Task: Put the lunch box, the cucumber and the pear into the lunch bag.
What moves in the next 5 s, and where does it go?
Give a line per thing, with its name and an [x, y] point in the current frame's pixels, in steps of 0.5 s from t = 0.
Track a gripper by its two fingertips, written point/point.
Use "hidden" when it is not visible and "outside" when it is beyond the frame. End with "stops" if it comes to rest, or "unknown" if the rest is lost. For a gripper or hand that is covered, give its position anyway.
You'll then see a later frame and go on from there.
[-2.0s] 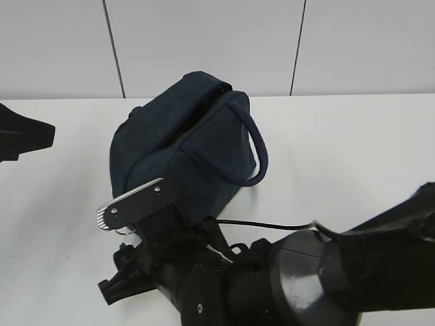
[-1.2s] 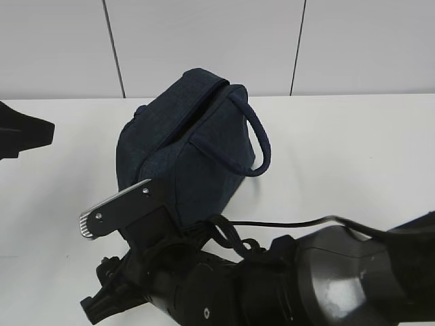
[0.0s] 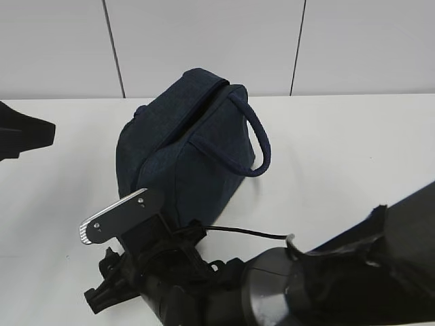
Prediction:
dark blue lunch bag: [186, 151] [186, 151] [186, 151] [186, 151] [186, 151] [186, 151] [186, 151] [186, 151] [187, 154] [188, 160] [188, 162]
robot's left gripper: [35, 130]/[52, 135] [44, 134]/[60, 139] [44, 134]/[61, 140] [44, 134]/[61, 140] [44, 134]/[61, 140] [44, 134]/[61, 140] [44, 134]/[61, 140] [35, 134]/[51, 143] [38, 128]/[54, 140] [83, 164]/[95, 179] [126, 190]/[136, 203]
robot's right gripper: [113, 258]/[146, 236] [116, 257]/[149, 238] [116, 251]/[149, 232] [108, 246]/[141, 227] [113, 245]/[143, 229] [126, 240]/[139, 233] [141, 238]/[141, 238] [136, 209]/[136, 209] [148, 162]/[148, 161] [154, 169]/[154, 169] [153, 173]/[153, 172]

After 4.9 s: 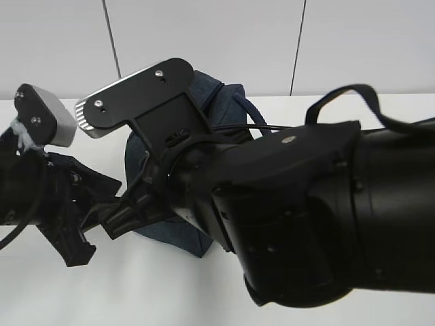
dark blue lunch bag: [188, 162] [188, 163] [188, 163] [188, 163] [188, 162] [189, 162] [188, 162] [182, 170] [178, 174] [179, 176] [179, 179]
robot's left gripper: [122, 188]/[131, 203] [134, 199]/[144, 211] [148, 203]/[149, 205] [143, 218]/[143, 218] [132, 204]/[145, 219] [138, 186]/[152, 203] [149, 186]/[150, 188] [139, 214]/[140, 215] [136, 217]/[138, 218] [136, 219]/[137, 221] [134, 223]/[135, 224]
robot's right gripper: [154, 172]/[154, 172] [146, 176]/[146, 176] [145, 177]/[146, 177] [146, 177]/[147, 176] [147, 176]/[147, 176] [147, 176]/[147, 176] [148, 176]/[149, 175] [152, 163]/[153, 163] [178, 102]/[178, 102] [193, 63]/[194, 63] [216, 69]/[216, 69]

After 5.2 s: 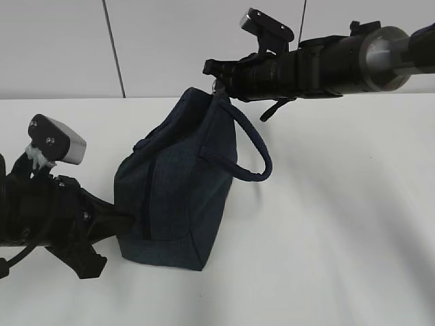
robot's left gripper: [132, 222]/[133, 223] [119, 218]/[129, 232] [66, 177]/[88, 192] [2, 239]/[24, 255] outside stops
robot's right gripper: [221, 84]/[221, 84] [208, 58]/[232, 64] [212, 18]/[237, 14] [273, 114]/[297, 108] outside outside stops

